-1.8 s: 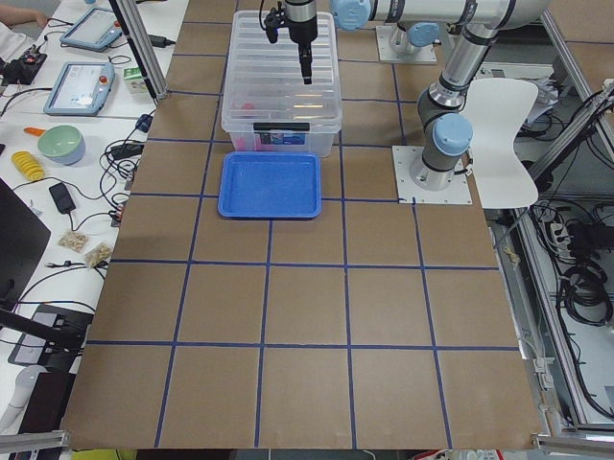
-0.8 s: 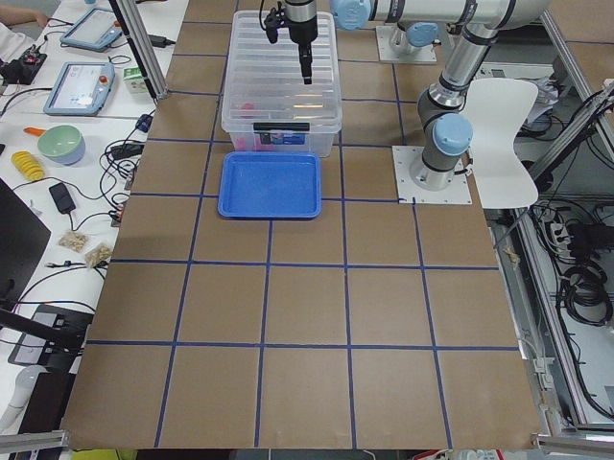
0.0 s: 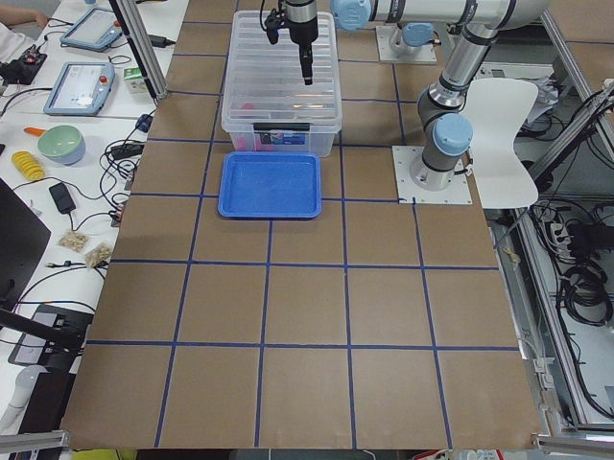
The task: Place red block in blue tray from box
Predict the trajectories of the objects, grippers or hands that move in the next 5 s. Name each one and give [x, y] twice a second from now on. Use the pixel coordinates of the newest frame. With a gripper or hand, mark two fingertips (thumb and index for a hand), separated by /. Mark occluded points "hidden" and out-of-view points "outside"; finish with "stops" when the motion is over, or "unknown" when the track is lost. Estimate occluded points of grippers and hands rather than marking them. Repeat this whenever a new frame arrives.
clear plastic box lid: [283, 66] [283, 66] [283, 66] [283, 62] [284, 53] [284, 45] [284, 39] [285, 34] [285, 29] stops
robot's left gripper: [309, 85]/[308, 65] [309, 85]/[308, 65] [309, 85]/[308, 65] [309, 85]/[308, 65] [308, 85]/[308, 65] [306, 87]/[306, 67] [306, 87]/[305, 66] [306, 86]/[305, 65] [306, 86]/[305, 66] [299, 91]/[298, 71] [294, 96]/[294, 78]
robot's right gripper: [282, 2]/outside [281, 15]/[282, 2] [281, 18]/[281, 6] [277, 14]/[277, 2] [277, 8]/outside [279, 4]/outside outside outside outside stops

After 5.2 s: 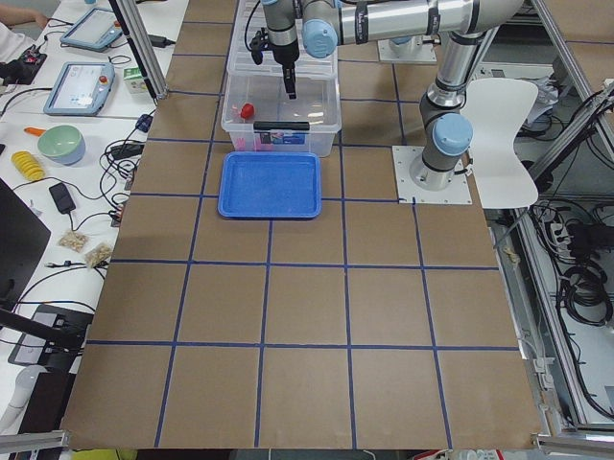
red block: hidden hidden hidden hidden hidden hidden hidden hidden [272, 118] [265, 94] [265, 122]
robot's left gripper: [293, 99]/[293, 84] [290, 113]/[290, 98] [285, 122]/[284, 107] [281, 128]/[281, 114] [280, 133]/[280, 119] [281, 134]/[281, 120] [282, 136]/[282, 123] [281, 134]/[281, 127] [274, 124]/[274, 117] [267, 99]/[267, 91] [264, 127]/[264, 119]

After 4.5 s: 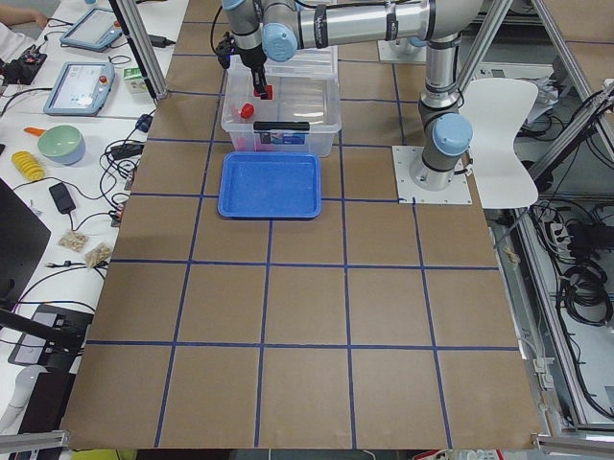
red block: [264, 92] [265, 125] [266, 157] [268, 174] [268, 180] [269, 185] stops
human hand: [44, 25]/[40, 29] [47, 19]/[44, 24] [49, 14]/[48, 20] [51, 13]/[49, 19] [50, 14]/[48, 21] [49, 17]/[47, 22] stops
robot's left gripper: [266, 98]/[266, 91] [264, 131]/[265, 123] [267, 163]/[267, 154] [269, 179]/[269, 170] [272, 189]/[272, 180] [270, 193]/[271, 185] [271, 194]/[271, 185] [264, 195]/[266, 172] [247, 171]/[250, 147] [246, 123]/[252, 100] [255, 102]/[260, 80]

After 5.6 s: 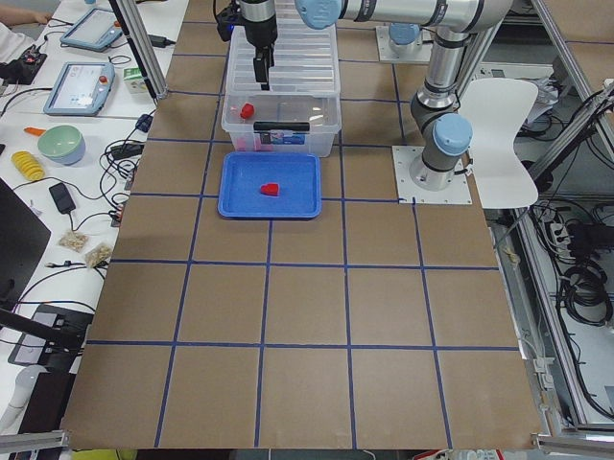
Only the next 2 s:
clear plastic box lid: [285, 40] [284, 51] [283, 61] stops
robot's left gripper: [269, 88]/[274, 66] [276, 88]/[279, 66] [282, 85]/[284, 63] [293, 74]/[295, 55] [302, 75]/[304, 55]
robot's right gripper: outside [284, 9]/outside [284, 10]/outside outside outside

